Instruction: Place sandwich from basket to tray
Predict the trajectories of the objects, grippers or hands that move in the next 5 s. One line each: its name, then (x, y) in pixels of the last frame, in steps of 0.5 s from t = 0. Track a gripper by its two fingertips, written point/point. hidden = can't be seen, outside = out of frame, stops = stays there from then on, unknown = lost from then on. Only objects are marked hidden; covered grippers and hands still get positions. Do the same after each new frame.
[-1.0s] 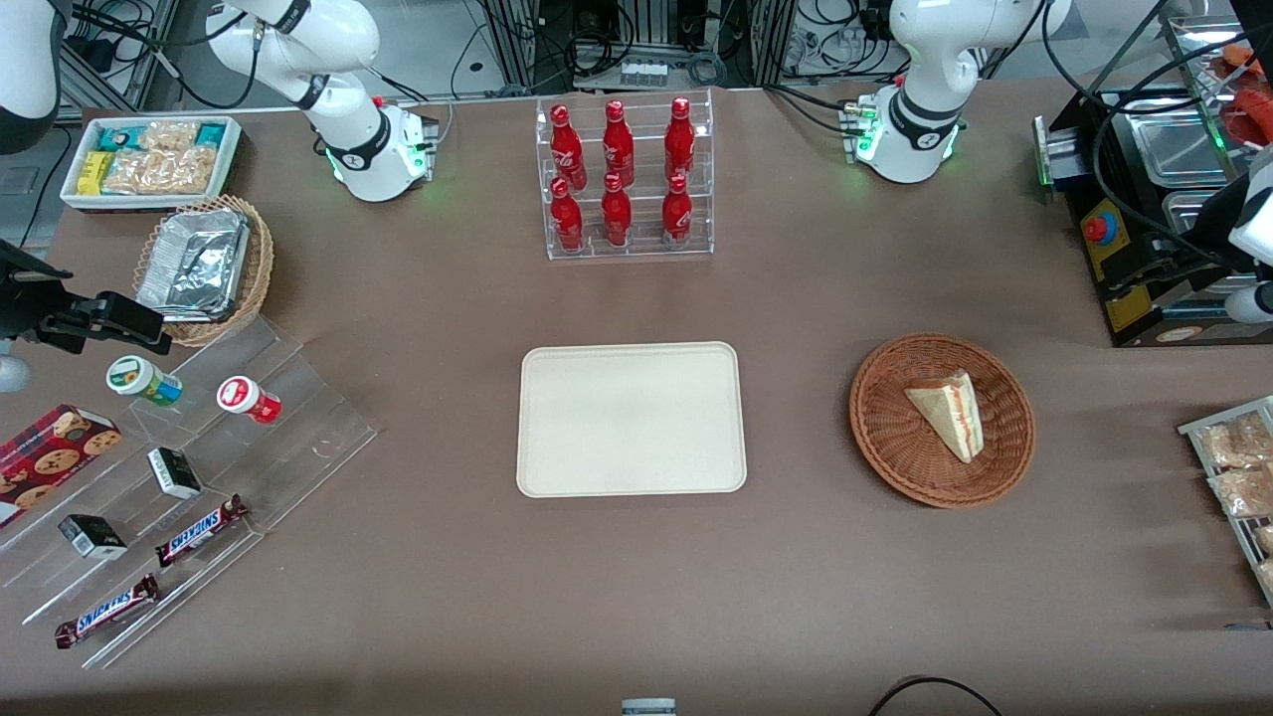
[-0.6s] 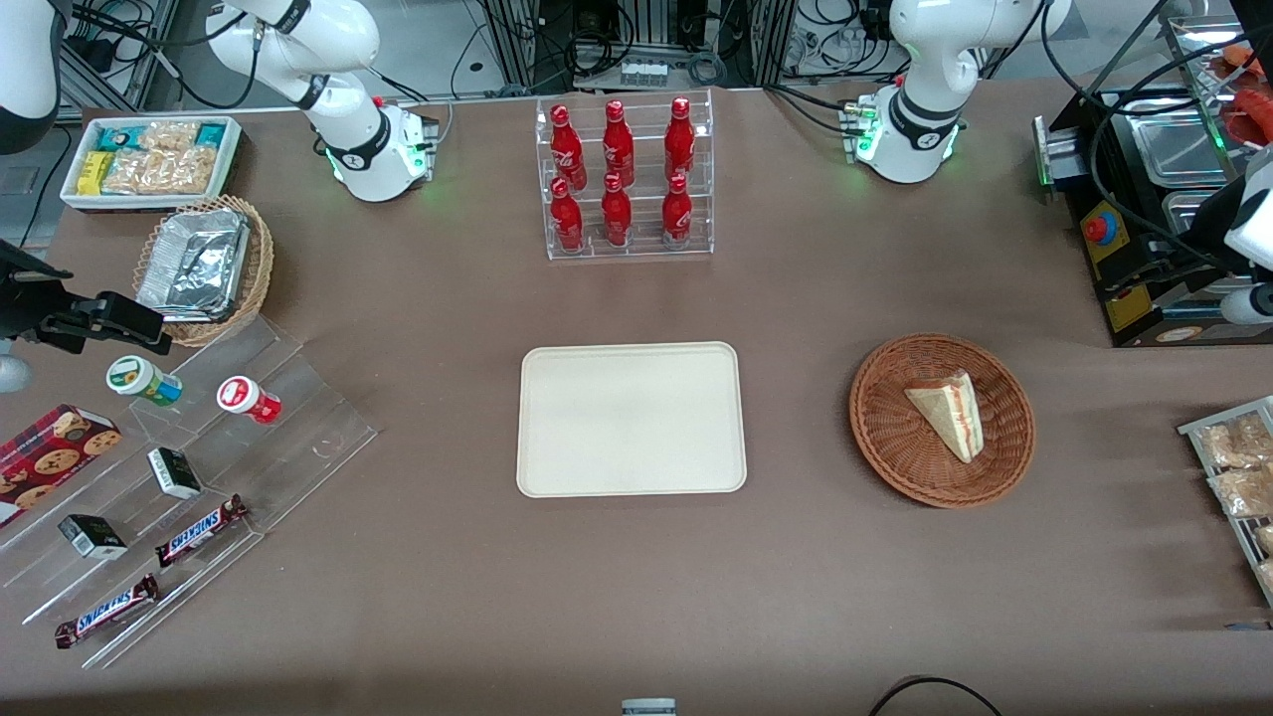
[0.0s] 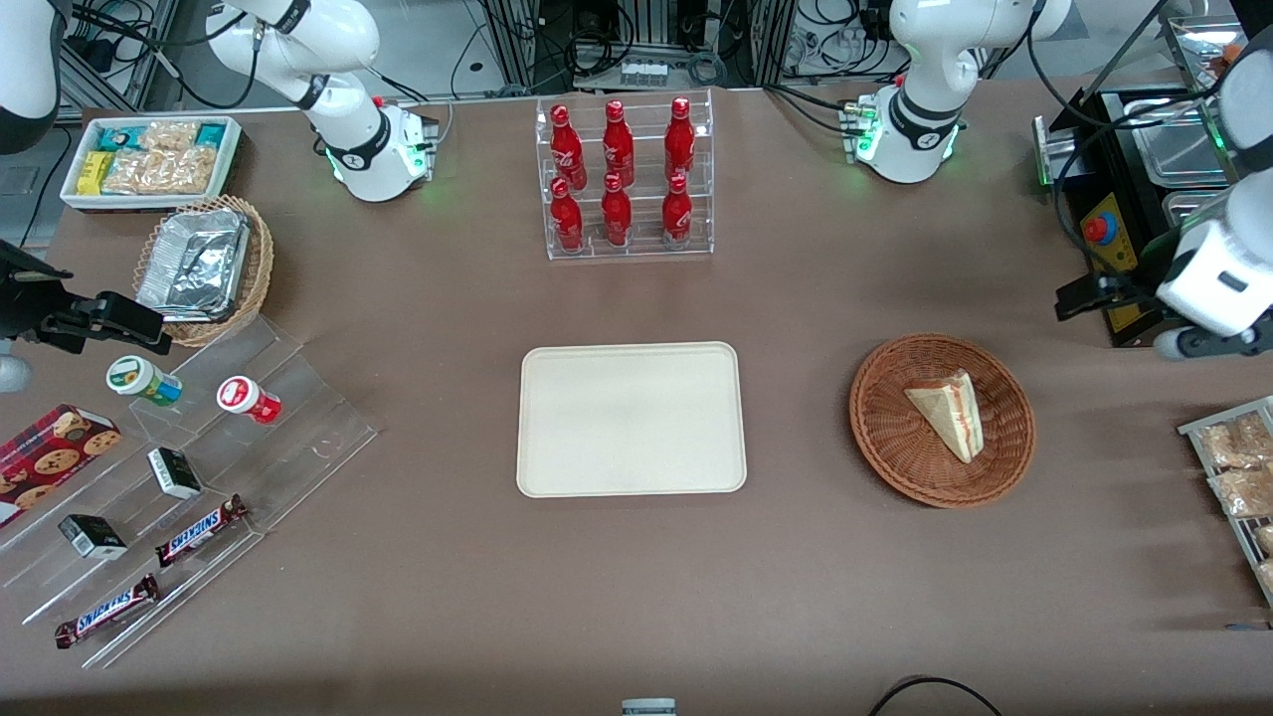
triangular sandwich: (951, 412) (951, 412) (951, 412) (951, 412) (951, 412) (951, 412) (948, 413) (919, 409) (833, 410) (733, 413) (683, 415)
gripper: (1064, 312)/(1141, 303) (1026, 352)/(1092, 338) (978, 374)/(1035, 355) (948, 392)/(998, 370) (942, 407)/(988, 381) (938, 402)/(957, 390) (947, 395)/(960, 388) (927, 384)/(937, 380) (825, 375)/(835, 374) (732, 377)/(741, 377) (682, 381)/(691, 381)

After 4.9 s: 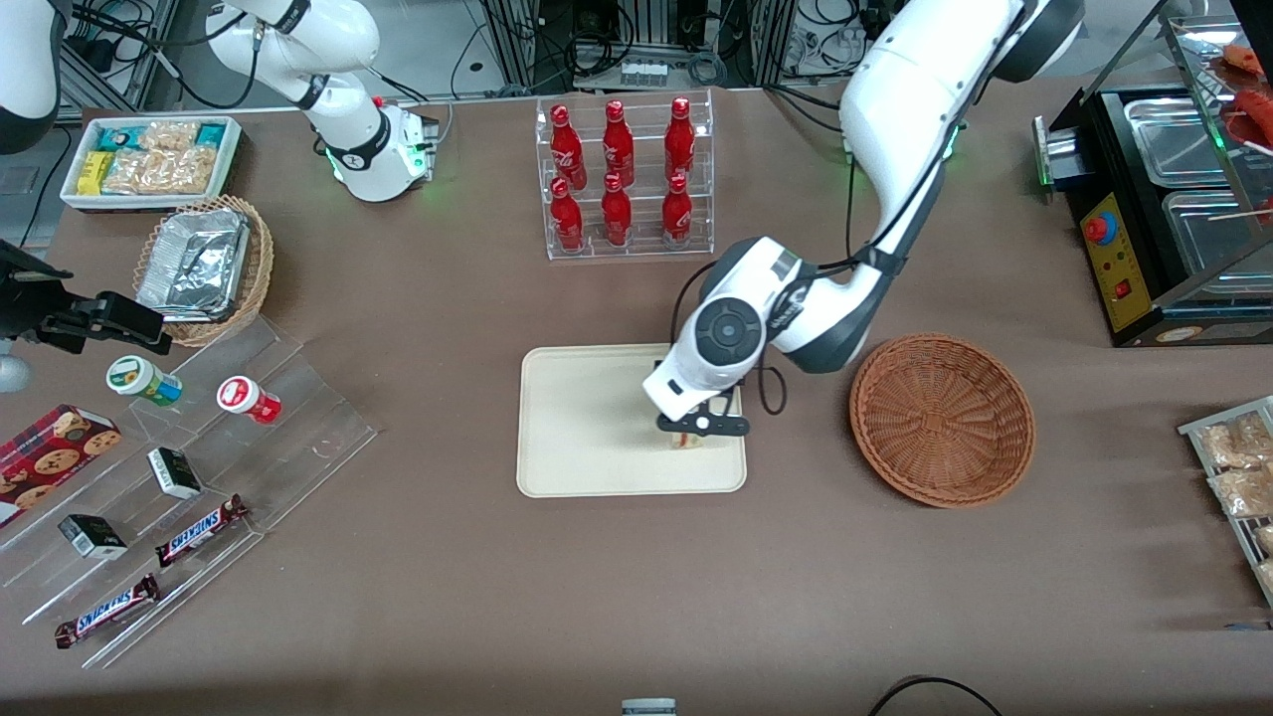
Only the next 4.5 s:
gripper: (691, 380)/(700, 381) (683, 388)/(692, 389) (684, 396)/(693, 397) (688, 402)/(698, 403) (667, 404)/(713, 406) (661, 412)/(715, 414) (699, 422)/(759, 419) (801, 448)/(866, 434) (919, 439)/(988, 423) (999, 385)/(1074, 373)

